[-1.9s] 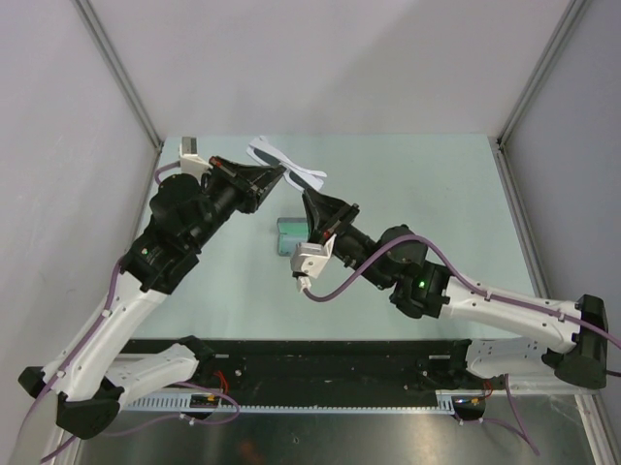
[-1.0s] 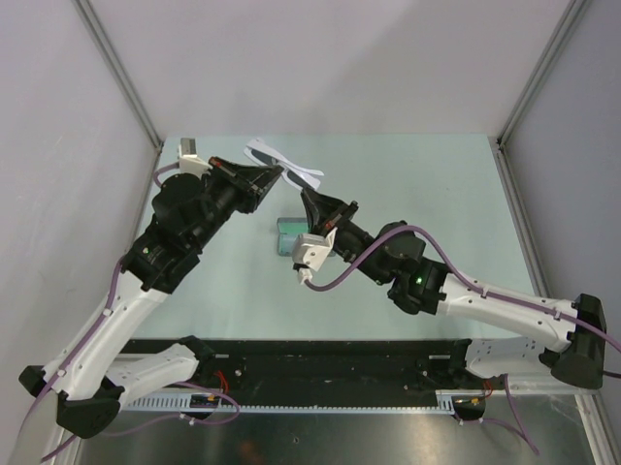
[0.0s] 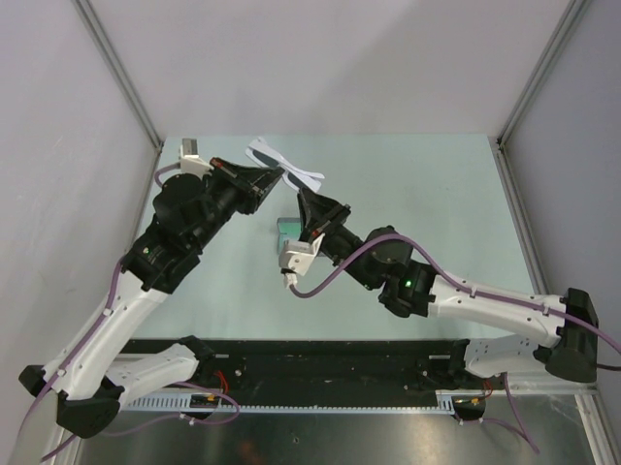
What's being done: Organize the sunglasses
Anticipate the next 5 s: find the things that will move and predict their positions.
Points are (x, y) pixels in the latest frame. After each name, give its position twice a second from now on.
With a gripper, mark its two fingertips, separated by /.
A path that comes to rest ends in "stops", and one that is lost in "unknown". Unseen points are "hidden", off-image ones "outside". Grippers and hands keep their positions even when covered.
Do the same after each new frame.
white sunglasses: (284, 166) (285, 167) (304, 156) (345, 138) (326, 185) (312, 230) (305, 249) stops
robot's left gripper: (282, 169)/(282, 169) (283, 170)/(283, 170) (272, 185)/(282, 164) (236, 163)/(262, 159) (248, 167)/(270, 161) (242, 191)/(263, 186) (255, 239)/(274, 234) (258, 246)/(277, 239) (263, 249)/(281, 240) (266, 245)/(284, 236) (269, 247)/(287, 238)
robot's right gripper: (298, 193)/(300, 189) (296, 186)/(296, 186) (311, 176)/(311, 176) (362, 151)/(362, 151) (345, 188)/(345, 188) (326, 227)/(326, 227) (315, 244)/(315, 244) (316, 244)/(316, 244) (318, 235)/(318, 235) (317, 241)/(317, 241) (317, 241)/(317, 241)

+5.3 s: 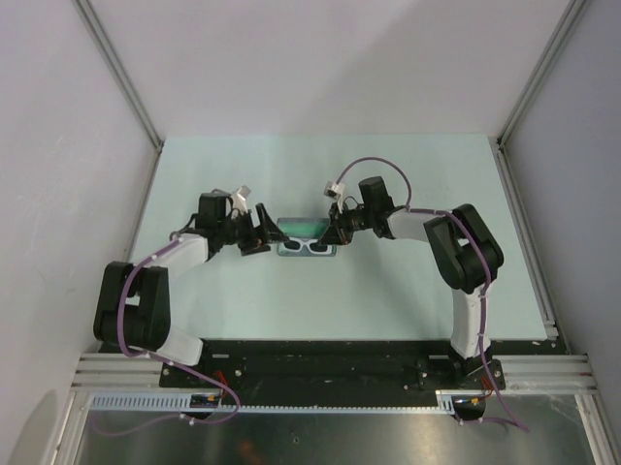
white sunglasses: (307, 247) (307, 244) (307, 241) (309, 236) (313, 231) (313, 227) (313, 224) (313, 231) (312, 233) (312, 231) (313, 225)
green-lined glasses case: (307, 237) (307, 237) (308, 236) (309, 232) (313, 227) (315, 223) stops
robot's left gripper: (271, 247)/(288, 239) (273, 245)/(290, 237) (272, 245)/(290, 237) (272, 245)/(290, 236) (271, 244)/(289, 236) (272, 237)/(289, 228) (276, 228)/(292, 219) (282, 223)/(297, 215) (279, 222)/(296, 214) (265, 220)/(282, 212) (263, 223)/(280, 214)
robot's right gripper: (318, 242)/(319, 241) (320, 242)/(321, 240) (318, 244)/(322, 237) (318, 243)/(325, 231) (317, 244)/(327, 229) (313, 238)/(327, 226) (314, 237)/(328, 224) (318, 231)/(329, 220) (317, 232)/(322, 225) (318, 232)/(322, 226) (318, 225)/(319, 225)

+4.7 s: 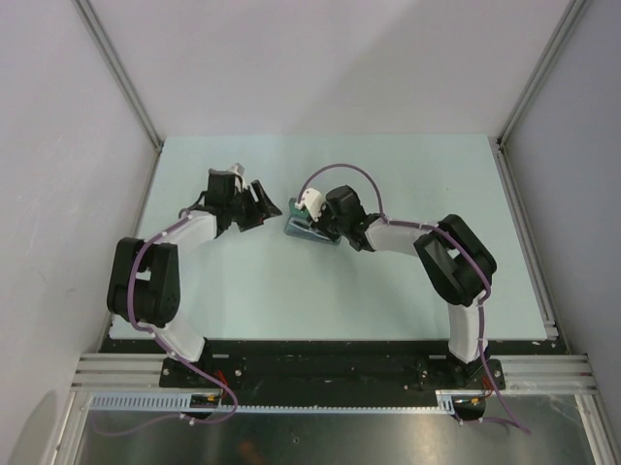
white sunglasses: (312, 229) (313, 224) (313, 219) (318, 198) (324, 189) (328, 202) (332, 215) (330, 239) (326, 254) stops
green-lined glasses case: (315, 222) (315, 222) (315, 222) (315, 222) (316, 222) (320, 225) (323, 227) (329, 237) (339, 249) stops
robot's left gripper: (263, 222)/(280, 213) (263, 224)/(279, 215) (262, 228)/(280, 218) (280, 222)/(289, 218) (285, 221)/(288, 221) (290, 222)/(295, 222) (293, 222)/(293, 222) (304, 232)/(304, 232) (312, 238)/(316, 240) (308, 220)/(318, 224) (291, 208)/(303, 209)
robot's right gripper: (319, 228)/(321, 225) (318, 226)/(319, 225) (319, 221)/(320, 220) (325, 196)/(326, 195) (334, 184)/(335, 184) (339, 189)/(339, 188) (344, 200)/(345, 199) (339, 237)/(339, 236) (334, 252)/(335, 252) stops

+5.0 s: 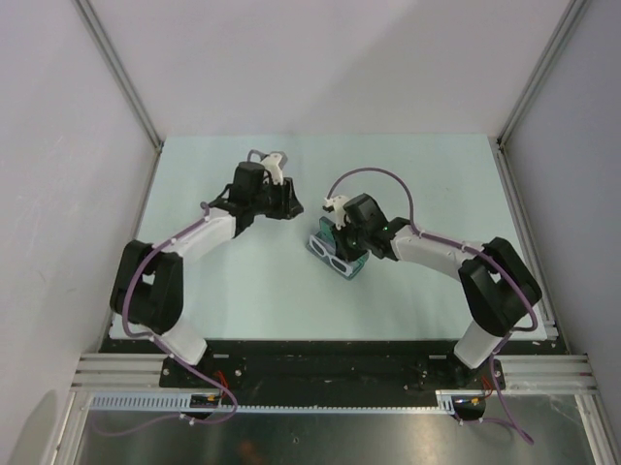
robot's left gripper: (291, 207)/(303, 209) (292, 218)/(305, 218) (295, 219)/(309, 220) (300, 221)/(313, 222) (304, 228)/(319, 229) (300, 241)/(317, 242) (302, 239)/(319, 240) (300, 242)/(318, 243) (303, 249)/(320, 250) stops
robot's right gripper: (338, 255)/(339, 255) (339, 254)/(340, 254) (338, 256)/(338, 255) (339, 256)/(339, 255) (335, 259)/(338, 257) (337, 259)/(339, 257) (337, 258)/(338, 258) (335, 260)/(336, 259) (333, 263)/(337, 258) (330, 250)/(331, 249) (325, 264)/(327, 261)

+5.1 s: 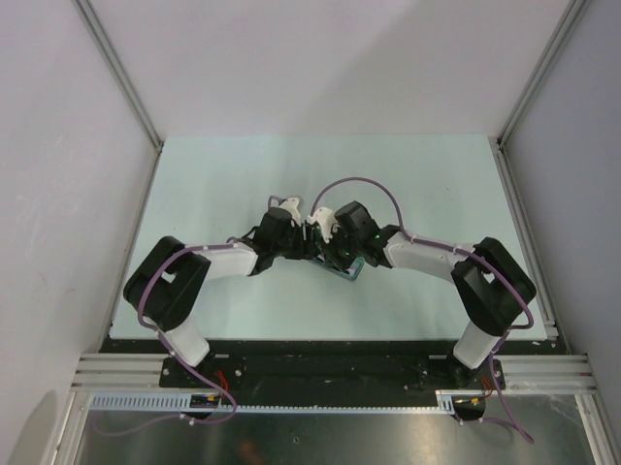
robot's left gripper: (304, 248)/(322, 249) (304, 247)/(322, 249) (304, 247)/(322, 249) (304, 247)/(322, 249) (302, 247)/(323, 248) (285, 233)/(312, 233) (269, 235)/(296, 233) stops
robot's right gripper: (326, 265)/(328, 262) (328, 269)/(330, 265) (325, 261)/(328, 257) (327, 264)/(330, 259) (329, 261)/(329, 261) (330, 255)/(330, 255) (330, 263)/(330, 263) (330, 261)/(330, 261) (332, 259)/(332, 259) (331, 253)/(331, 253) (330, 260)/(330, 260)

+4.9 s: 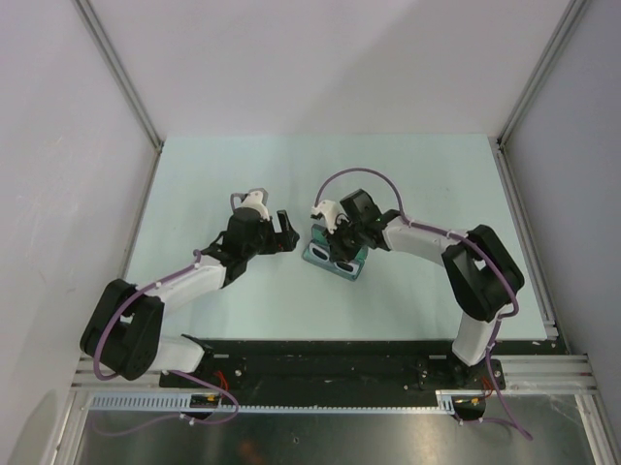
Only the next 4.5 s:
robot's left gripper: (270, 237)/(297, 235) (270, 238)/(297, 236) (270, 238)/(297, 236) (271, 238)/(298, 236) (272, 239)/(299, 237) (266, 239)/(293, 235) (257, 237)/(284, 231) stops
robot's right gripper: (332, 259)/(332, 259) (329, 262)/(329, 262) (329, 260)/(330, 258) (325, 260)/(332, 252) (327, 255)/(330, 250) (327, 260)/(328, 258) (328, 262)/(328, 262) (330, 257)/(330, 257) (330, 260)/(330, 260) (322, 267)/(325, 263)

